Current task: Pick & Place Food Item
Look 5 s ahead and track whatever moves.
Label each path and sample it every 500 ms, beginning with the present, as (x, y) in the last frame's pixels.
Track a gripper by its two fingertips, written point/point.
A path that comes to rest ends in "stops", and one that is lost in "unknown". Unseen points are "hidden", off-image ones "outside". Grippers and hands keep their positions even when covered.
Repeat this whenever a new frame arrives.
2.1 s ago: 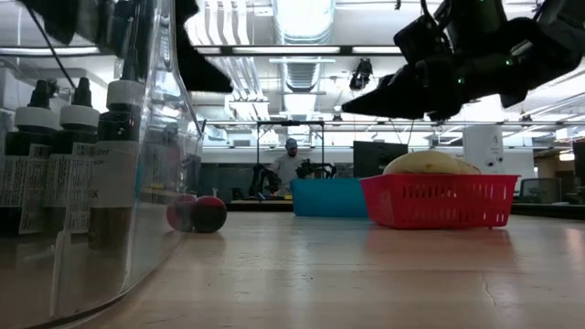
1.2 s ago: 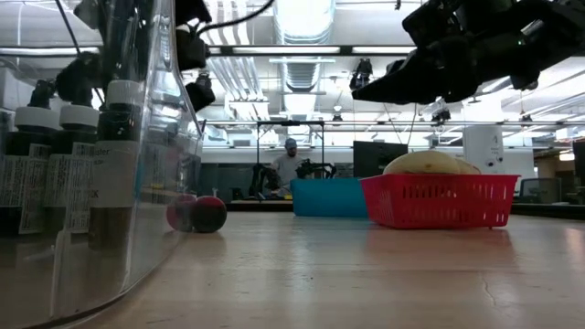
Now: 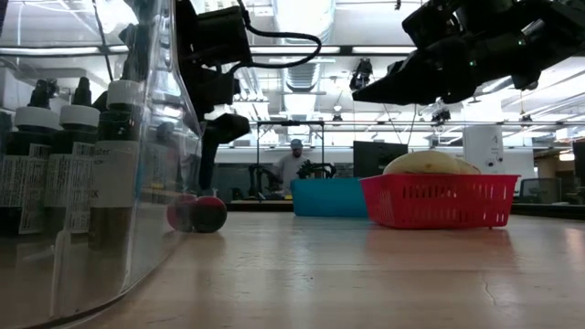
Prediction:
pink food coloring bottle: (197, 214) (198, 214) (203, 213) (204, 213) (211, 213) (225, 210) (239, 208) stops
clear plastic bin: (87, 164) (93, 164) (97, 164) (113, 164) (121, 163) (118, 162) (114, 160) (102, 169) stops
black food coloring bottle: (118, 160) (136, 159) (143, 159) (154, 158) (169, 159) (181, 161) (194, 163) (183, 166) stops
dark bottle with barcode label: (73, 166) (80, 166) (83, 165) (84, 164) (102, 165) (131, 168) (160, 171) (142, 175) stops
dark bottle with barcode label: (28, 167) (30, 166) (30, 165) (28, 164) (51, 166) (91, 169) (132, 173) (112, 175) stops
robot's left gripper: (206, 190)/(180, 193) (215, 190)/(188, 193) (215, 200)/(186, 201) (219, 198)/(190, 198) (201, 209)/(171, 207) (205, 209)/(190, 209) (232, 205)/(225, 208) (234, 204)/(227, 206) (236, 202)/(236, 202) (244, 161)/(243, 161) (238, 160)/(237, 161)

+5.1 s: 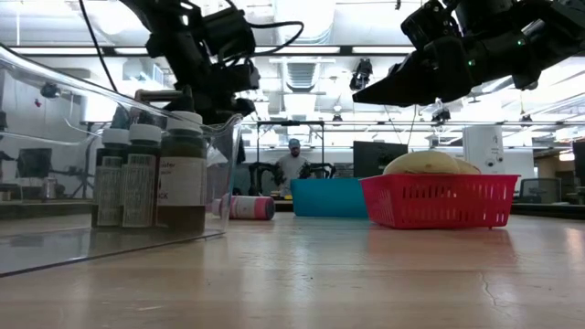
pink food coloring bottle: (243, 207) (242, 207) (240, 207) (239, 207) (238, 207) (242, 199) (257, 163) (266, 140) (268, 136) (271, 132) (274, 130)
robot's left gripper: (242, 160)/(238, 162) (252, 183)/(242, 185) (254, 200)/(243, 202) (248, 203)/(237, 205) (242, 205)/(232, 207) (244, 203)/(241, 204) (260, 163)/(257, 164) (270, 134)/(269, 136) (268, 133)/(266, 135) (276, 128)/(274, 129) (279, 126)/(277, 128)
robot's right gripper: (355, 98)/(352, 100) (357, 102)/(353, 104) (358, 107)/(355, 108) (358, 106)/(354, 107) (357, 107)/(354, 108) (357, 107)/(354, 108) (354, 93)/(351, 98) (329, 102)/(329, 110) (298, 116)/(305, 120) (297, 123)/(304, 126) (296, 118)/(302, 120)

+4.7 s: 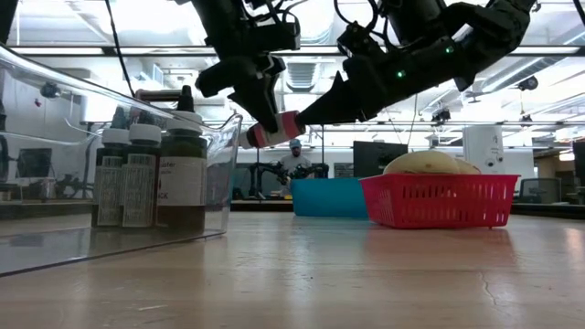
pink food coloring bottle: (271, 131) (275, 129) (278, 127) (281, 126) (282, 125) (281, 124) (274, 92) (263, 42) (254, 2) hidden hidden
robot's left gripper: (276, 127)/(275, 129) (280, 125)/(279, 127) (284, 124)/(282, 125) (286, 122)/(285, 124) (288, 121)/(286, 123) (291, 119)/(287, 123) (289, 90)/(285, 93) (248, 11)/(248, 9) outside outside outside
robot's right gripper: (297, 120)/(303, 123) (295, 117)/(302, 120) (295, 116)/(301, 119) (296, 117)/(301, 119) (297, 117)/(300, 118) (297, 117)/(300, 118) (296, 113)/(299, 116) (303, 47)/(307, 53) outside/(269, 1) outside outside

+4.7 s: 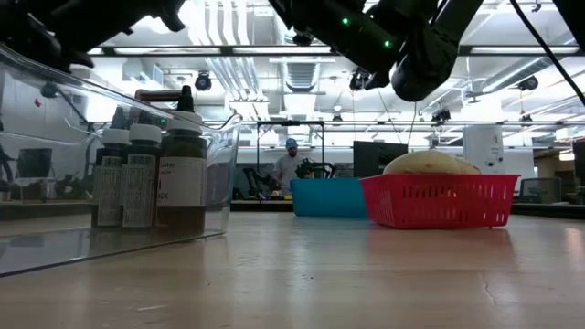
pink food coloring bottle: hidden hidden hidden hidden hidden hidden (207, 14) (177, 28) (122, 16) (73, 37) (43, 74)
robot's left gripper: outside outside outside outside outside outside outside (197, 19)/(191, 13) (155, 0)/outside (112, 8)/outside (76, 50)/(43, 36)
robot's right gripper: outside outside outside outside outside outside (236, 17)/(240, 32) (280, 61)/(278, 70) (314, 63)/(309, 74) (338, 52)/(334, 64) (340, 46)/(336, 59)

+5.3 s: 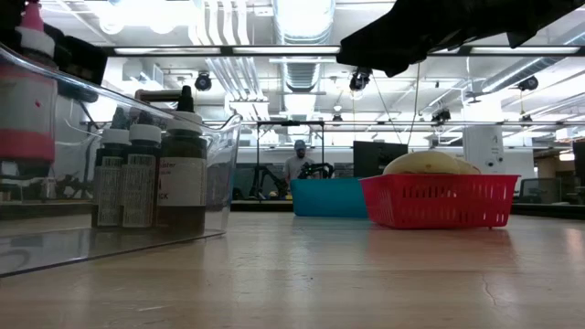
pink food coloring bottle: (26, 96) (40, 136) (39, 149) (27, 151) (25, 161) stops
robot's left gripper: (60, 54)/(22, 40) (75, 100)/(40, 93) (80, 119)/(44, 114) (70, 122)/(32, 116) (85, 121)/(11, 106) (99, 68)/(29, 42) outside outside (139, 26)/(122, 8) outside outside
robot's right gripper: (340, 47)/(336, 59) (340, 50)/(337, 61) (341, 51)/(337, 63) (341, 50)/(337, 62) (341, 50)/(338, 62) (338, 37)/(335, 51) (341, 9)/(338, 27) (355, 8)/(349, 22) (364, 48)/(370, 52) (394, 16)/(388, 31) (488, 5)/(464, 28)

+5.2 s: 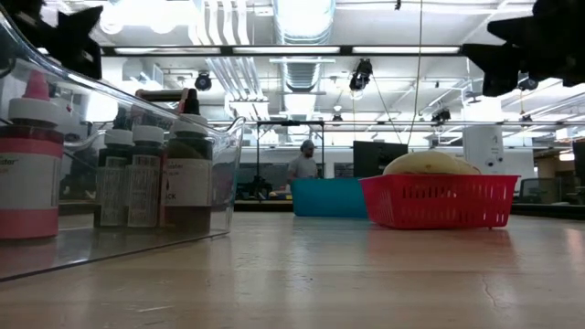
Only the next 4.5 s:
robot's left gripper: (100, 4)/outside (135, 41)/(116, 21) (150, 58)/(134, 41) (151, 63)/(135, 48) (156, 71)/(147, 59) (156, 71)/(147, 59) (156, 79)/(148, 67) (154, 76)/(145, 63) (154, 85)/(144, 74) (154, 86)/(144, 74)
robot's right gripper: (486, 28)/(462, 48) (454, 61)/(447, 72) (446, 74)/(440, 84) (451, 68)/(442, 78) (452, 67)/(443, 76) (451, 67)/(443, 77) (444, 87)/(443, 94) (449, 82)/(443, 93) (453, 87)/(444, 98) (453, 87)/(444, 98)

